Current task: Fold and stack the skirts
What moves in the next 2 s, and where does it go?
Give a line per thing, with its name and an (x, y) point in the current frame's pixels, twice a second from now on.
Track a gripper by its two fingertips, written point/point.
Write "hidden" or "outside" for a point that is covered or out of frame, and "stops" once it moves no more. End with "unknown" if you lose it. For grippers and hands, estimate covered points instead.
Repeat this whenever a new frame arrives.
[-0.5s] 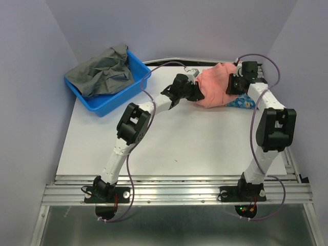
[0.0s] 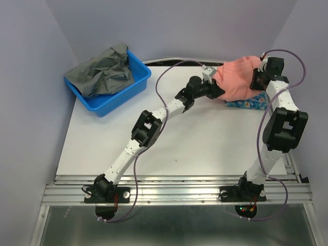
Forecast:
pink skirt: (238, 79) (244, 89) (246, 91) stops
robot's left gripper: (223, 90)/(224, 91) (225, 96)/(230, 99) (203, 93)/(214, 97) (158, 67)/(174, 71) (125, 89)/(141, 96)
robot's right gripper: (253, 86)/(257, 87) (258, 99)/(261, 99) (256, 97)/(272, 101) (260, 62)/(277, 64) (196, 111)/(208, 108)

